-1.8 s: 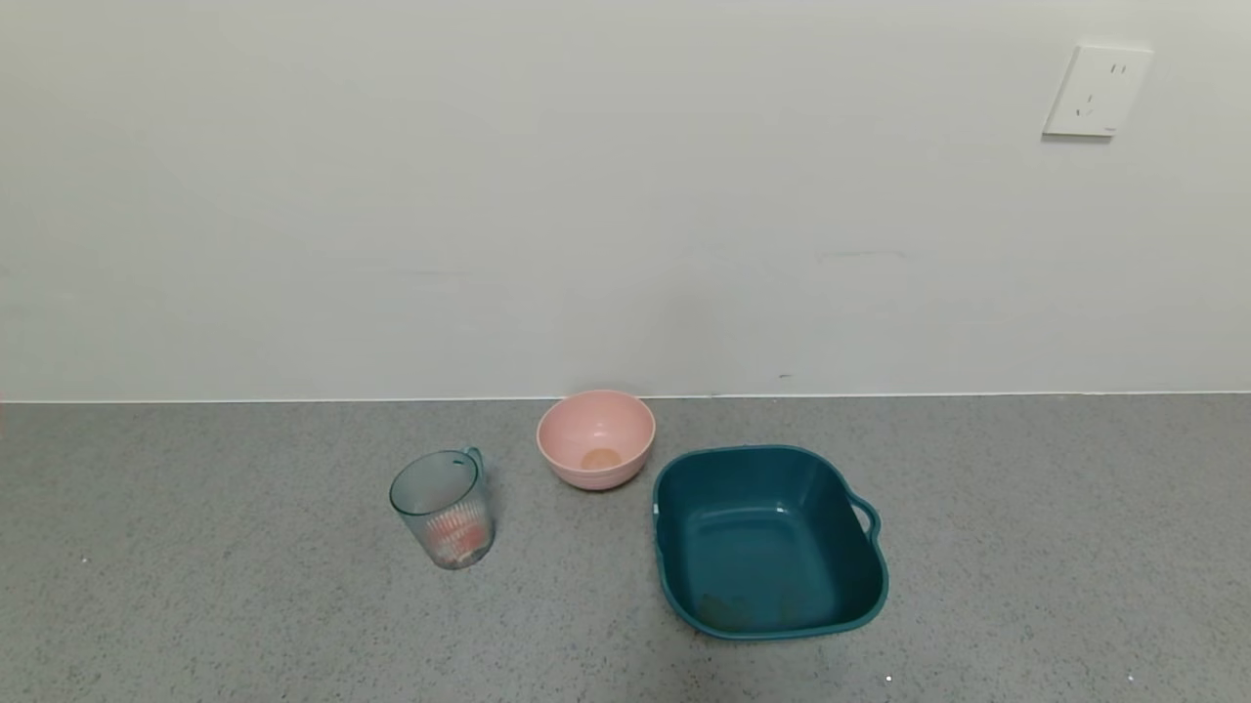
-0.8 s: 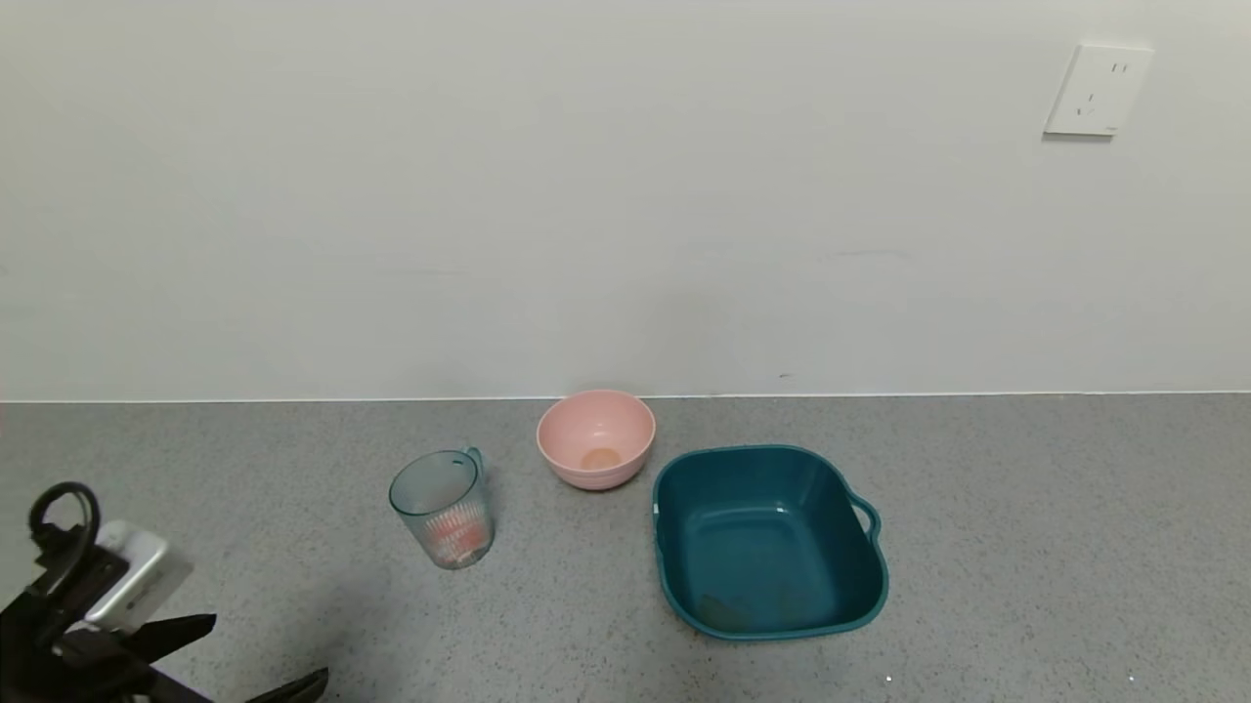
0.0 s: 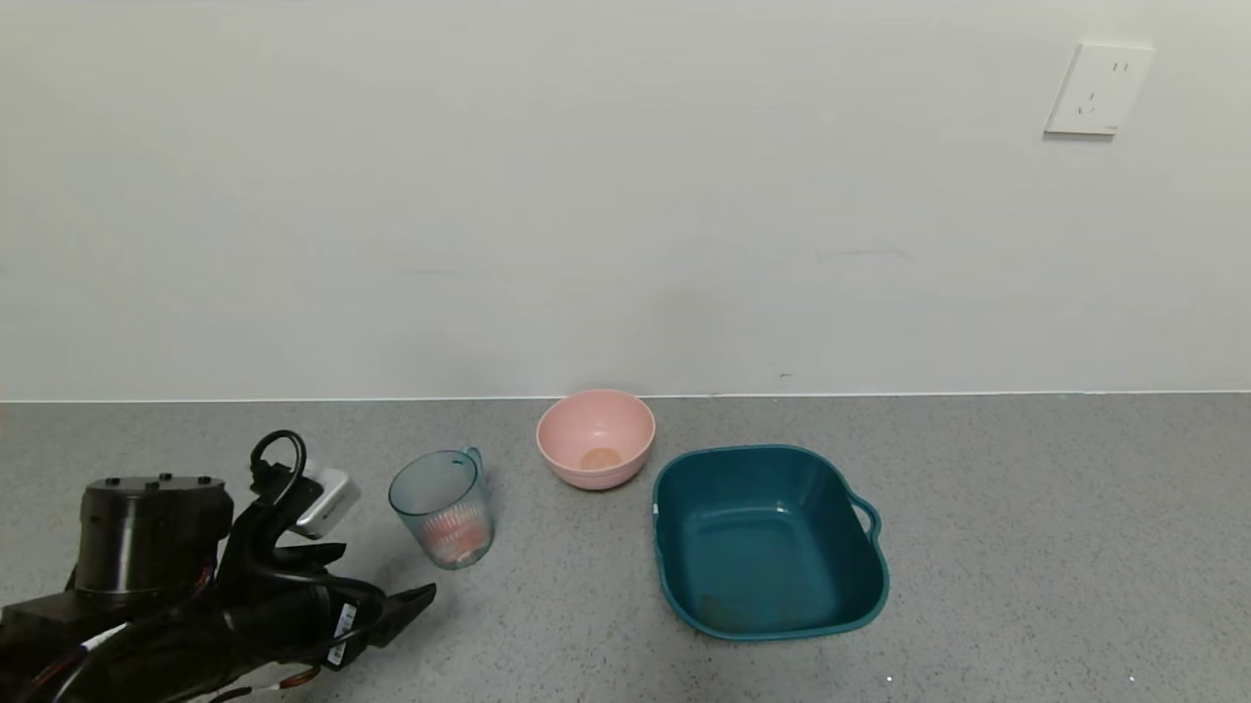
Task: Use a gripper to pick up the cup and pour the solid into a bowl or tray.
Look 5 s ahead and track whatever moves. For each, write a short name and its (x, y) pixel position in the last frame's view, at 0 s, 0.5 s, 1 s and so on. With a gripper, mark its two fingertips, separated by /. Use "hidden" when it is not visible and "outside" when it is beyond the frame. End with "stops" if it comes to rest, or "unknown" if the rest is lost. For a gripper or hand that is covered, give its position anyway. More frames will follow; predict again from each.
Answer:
clear blue ribbed cup: (444, 508) (444, 508) (444, 508) (444, 508) (443, 506) (442, 504) (441, 488) (440, 469) (443, 409) (448, 353) (480, 346)
small pink and white solid pieces: (455, 533) (455, 533) (455, 533) (455, 533) (454, 532) (454, 531) (452, 518) (451, 500) (448, 442) (446, 389) hidden
robot's left gripper: (335, 550)/(424, 587) (376, 520)/(459, 549) (389, 506)/(471, 531) (395, 500)/(476, 524) (401, 493)/(480, 516) (411, 496)/(472, 513) (409, 491)/(470, 508) (408, 459)/(469, 477) (412, 381)/(477, 403) (410, 330)/(473, 366) (443, 318)/(493, 365)

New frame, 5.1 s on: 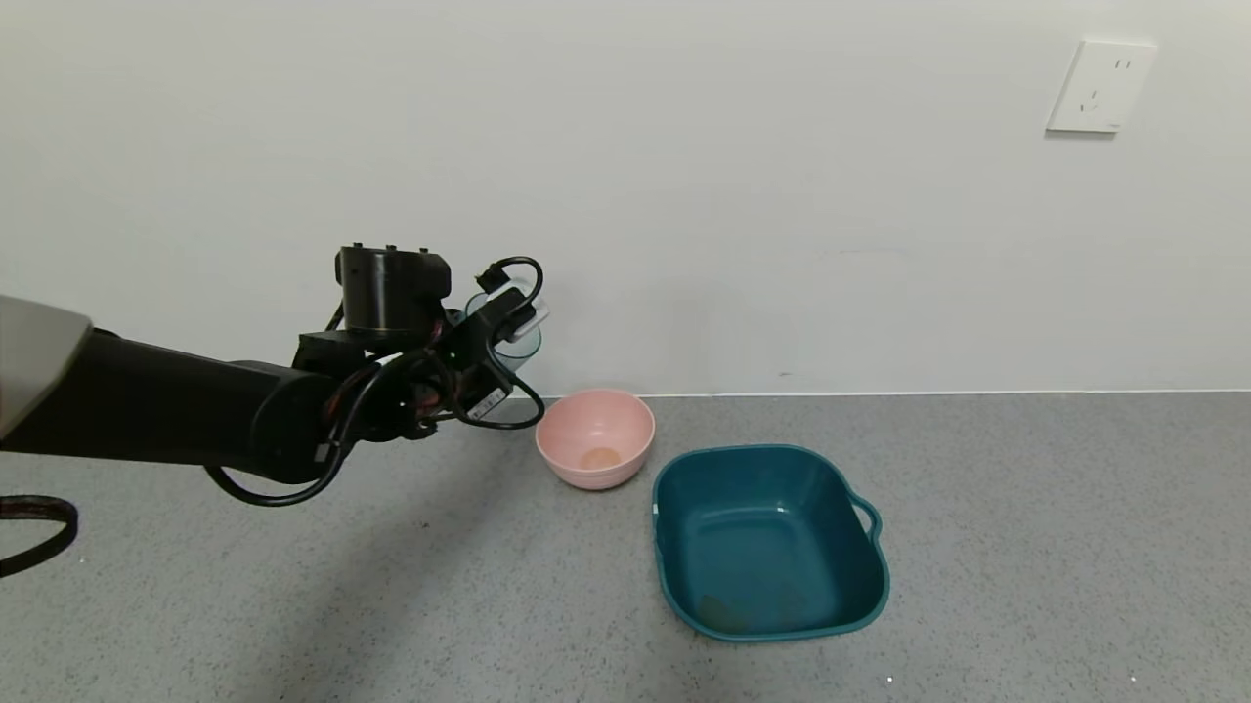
clear blue ribbed cup: (489, 344) (498, 347) (509, 351) (513, 355) (519, 358) (529, 360) (532, 364) (537, 370) (534, 370) (518, 370) (504, 375)
small pink and white solid pieces: hidden hidden hidden hidden hidden (499, 364) (508, 365) hidden hidden (596, 455) (596, 455)
robot's left gripper: (455, 319)/(501, 368) (474, 319)/(502, 375) (496, 305)/(507, 363) (520, 313)/(514, 370) (525, 316)/(507, 372) (541, 327)/(513, 381) (547, 333)/(515, 386) (557, 343)/(523, 395) (555, 337)/(523, 390) (529, 335)/(509, 394) (504, 342)/(510, 405)

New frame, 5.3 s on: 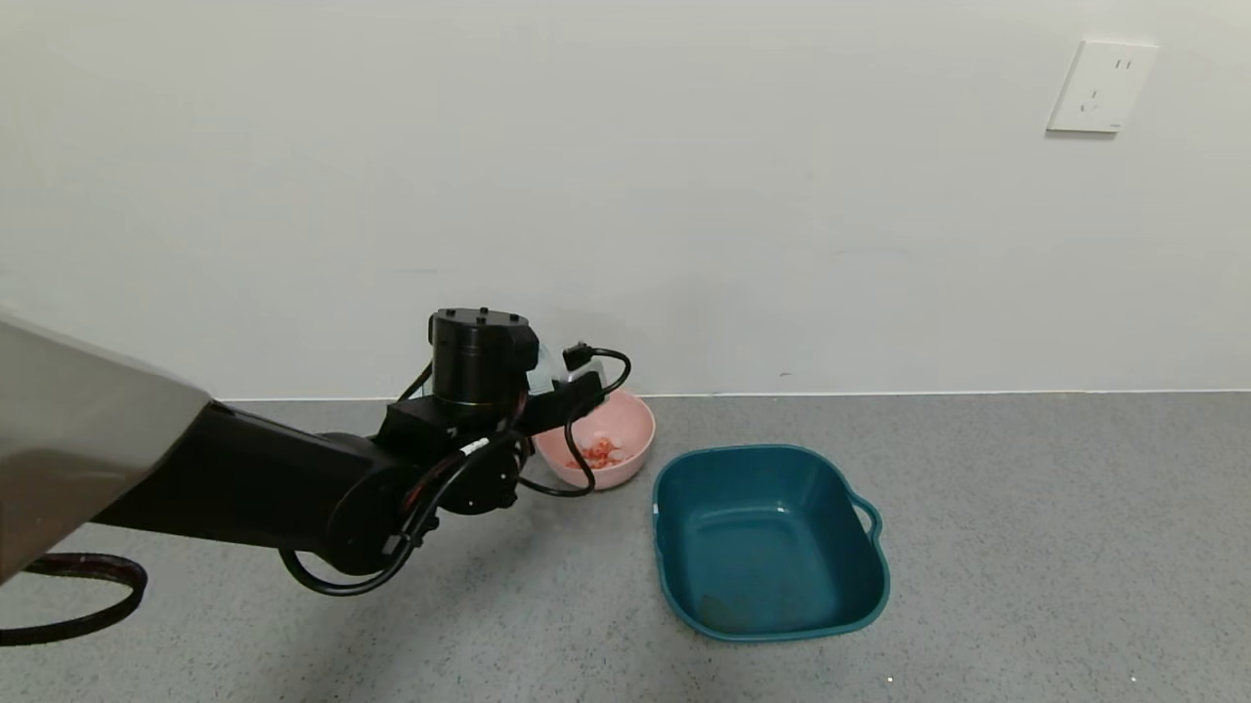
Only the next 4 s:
clear blue ribbed cup: (500, 377) (489, 381) (487, 400) (485, 420) (502, 469) (511, 499) (518, 497) (516, 512) (516, 525)
robot's left gripper: (481, 346)/(504, 407) (443, 358)/(495, 410) (441, 365)/(510, 400) (441, 398)/(518, 418) (470, 452)/(544, 471) (479, 480)/(551, 499) (491, 484)/(559, 501) (483, 497)/(549, 511) (488, 502)/(552, 515)

